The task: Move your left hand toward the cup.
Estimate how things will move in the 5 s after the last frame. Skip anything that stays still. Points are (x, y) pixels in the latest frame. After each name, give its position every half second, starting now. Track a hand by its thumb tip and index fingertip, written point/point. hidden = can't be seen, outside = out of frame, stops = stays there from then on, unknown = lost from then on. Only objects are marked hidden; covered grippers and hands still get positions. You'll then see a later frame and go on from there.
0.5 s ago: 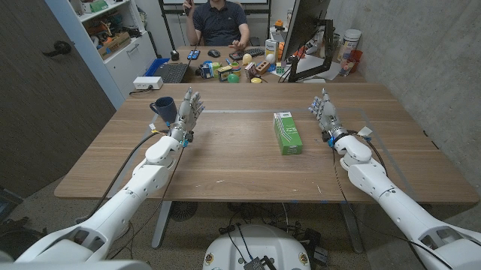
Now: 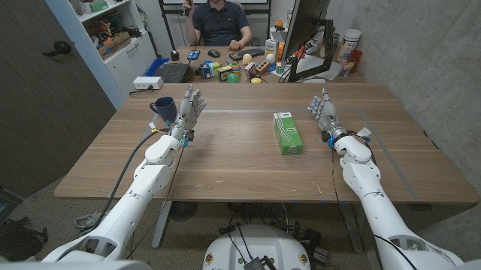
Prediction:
left robot hand: (191, 85)/(199, 90) (184, 79)/(184, 78) (177, 73)/(169, 66) (176, 71)/(159, 56) (175, 70)/(150, 46) (173, 68)/(152, 45) (175, 76)/(158, 53) (181, 89)/(166, 69) (185, 99)/(173, 81) (187, 105)/(178, 89) (187, 106)/(179, 91)

